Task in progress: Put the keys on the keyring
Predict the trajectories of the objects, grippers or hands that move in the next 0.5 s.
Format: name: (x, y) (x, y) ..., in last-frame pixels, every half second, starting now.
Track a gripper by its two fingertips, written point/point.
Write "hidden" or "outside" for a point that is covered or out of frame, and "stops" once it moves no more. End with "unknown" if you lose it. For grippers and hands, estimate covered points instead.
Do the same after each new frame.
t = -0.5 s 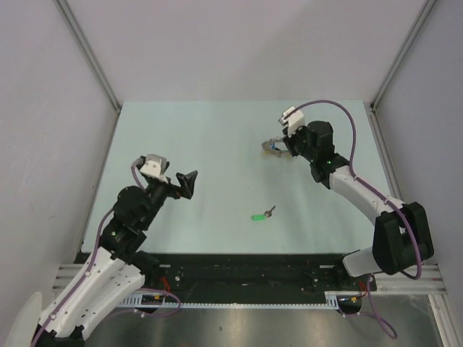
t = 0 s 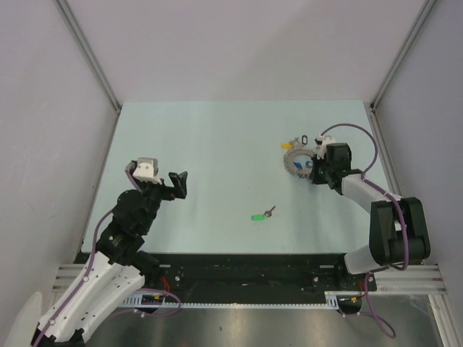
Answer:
robot's left gripper: (159, 168)/(185, 171) (144, 173)/(171, 173)
robot's right gripper: (311, 176)/(311, 176) (321, 168)/(341, 174)

